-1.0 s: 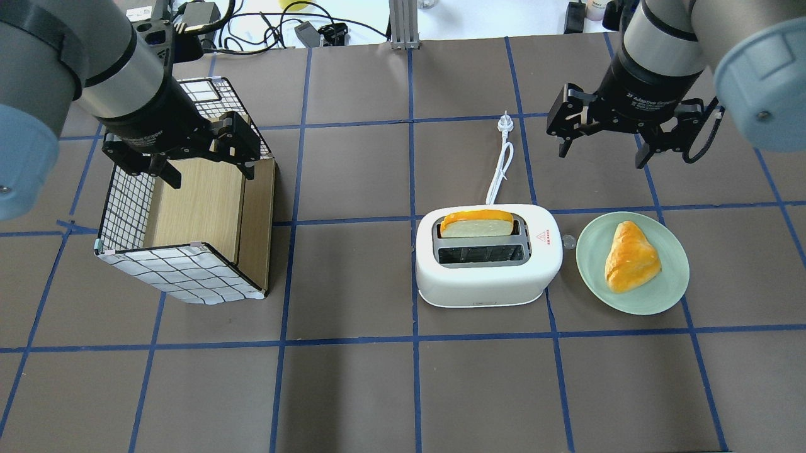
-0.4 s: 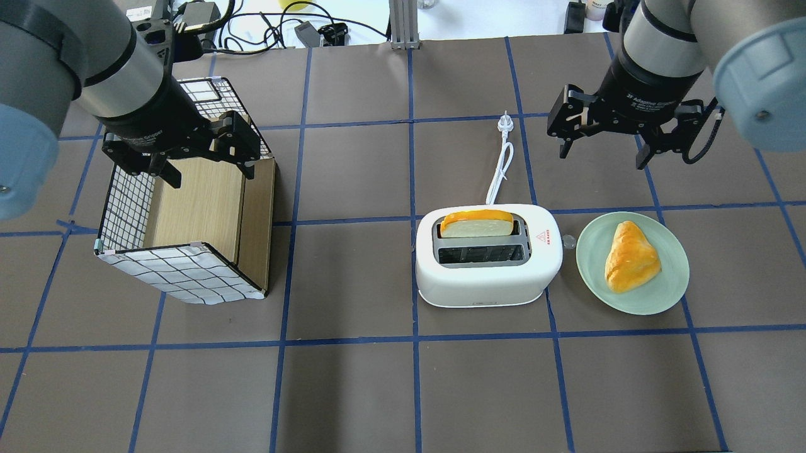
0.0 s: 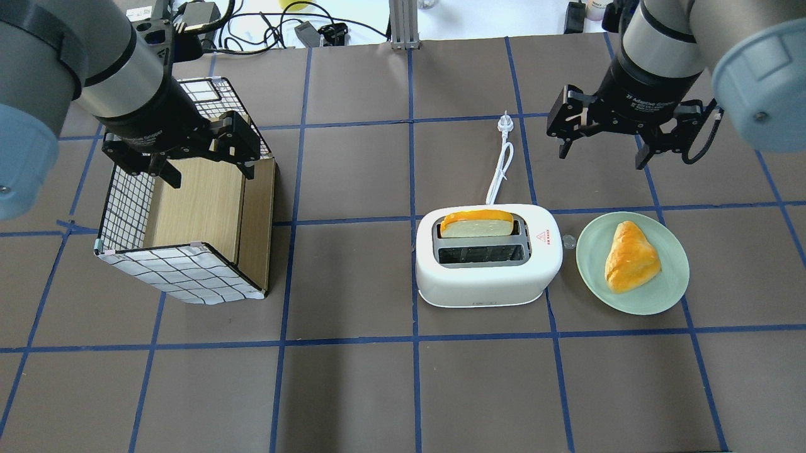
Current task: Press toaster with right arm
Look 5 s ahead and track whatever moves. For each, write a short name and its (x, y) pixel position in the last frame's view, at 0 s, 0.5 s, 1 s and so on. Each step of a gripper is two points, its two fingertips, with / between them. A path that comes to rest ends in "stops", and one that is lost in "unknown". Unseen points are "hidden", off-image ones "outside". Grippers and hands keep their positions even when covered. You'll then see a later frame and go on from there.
robot's right gripper: (566, 153)/(635, 163) (567, 155)/(636, 165) (570, 156)/(634, 165) (591, 163)/(598, 164) (580, 169)/(580, 169) (573, 195)/(574, 195) (573, 216)/(573, 216) (570, 230)/(571, 230) (570, 242)/(571, 242) stops

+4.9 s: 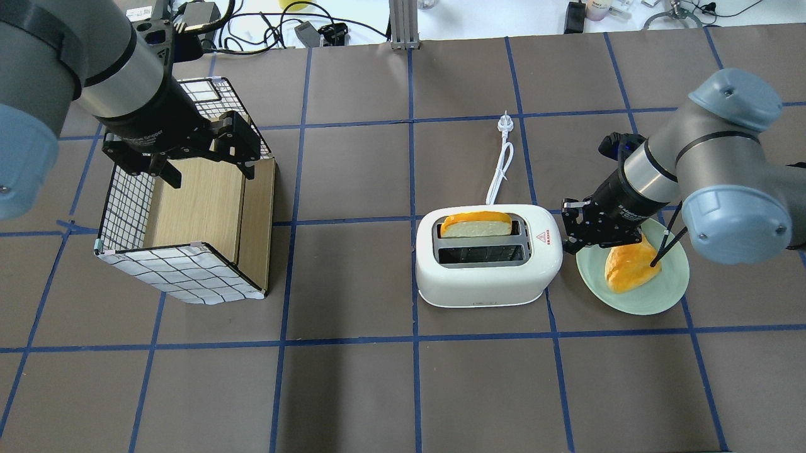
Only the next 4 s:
robot's right gripper: (571, 247)/(571, 247) (568, 251)/(569, 251) (568, 251)/(568, 251) (568, 251)/(568, 251) (577, 240)/(577, 240) (593, 202)/(632, 214) (617, 156)/(683, 171) (585, 157)/(655, 167) (566, 152)/(637, 163)

